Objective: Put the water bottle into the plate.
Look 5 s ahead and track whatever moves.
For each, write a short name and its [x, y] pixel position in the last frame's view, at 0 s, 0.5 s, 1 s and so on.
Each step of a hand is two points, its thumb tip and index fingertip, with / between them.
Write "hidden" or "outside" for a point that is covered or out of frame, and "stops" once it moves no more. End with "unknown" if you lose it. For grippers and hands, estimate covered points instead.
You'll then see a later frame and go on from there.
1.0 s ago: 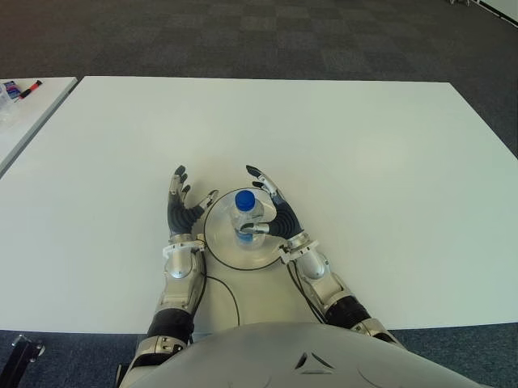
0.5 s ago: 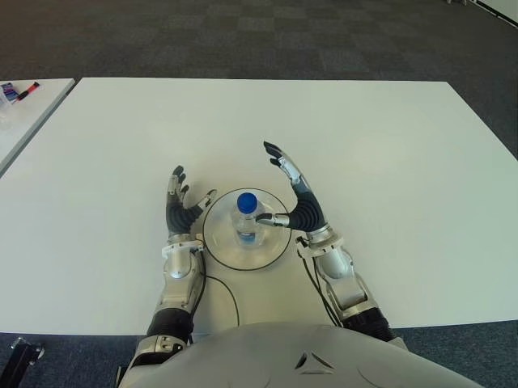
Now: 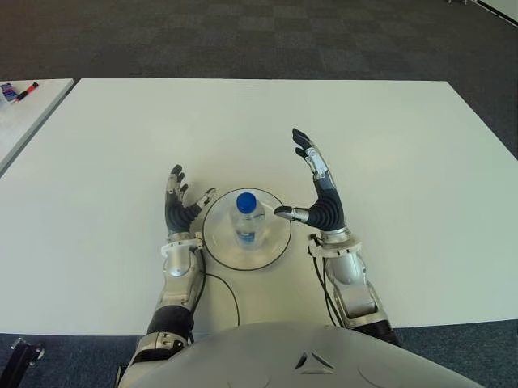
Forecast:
left robot hand: [214, 189]/[179, 166] [215, 188]/[181, 165] [213, 188]/[180, 164] [212, 187]/[179, 164] [211, 187]/[178, 163] [211, 186]/[178, 163] [210, 185]/[177, 163] [208, 184]/[175, 160] [205, 181]/[171, 155] [206, 181]/[172, 155] [208, 184]/[171, 159]
right robot hand: [274, 212]/[293, 129] [274, 208]/[293, 130] [279, 191]/[300, 129] [284, 174]/[306, 129] [289, 157]/[313, 128] [287, 164]/[311, 136] [285, 171]/[309, 145] [285, 177]/[310, 150] [286, 183]/[312, 154] stops

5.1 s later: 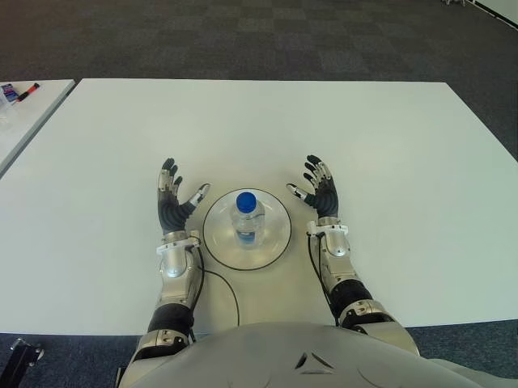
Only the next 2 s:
left robot hand: [209, 184]/[171, 159] [208, 190]/[170, 167] [206, 195]/[168, 174] [205, 193]/[167, 174] [202, 191]/[166, 174]

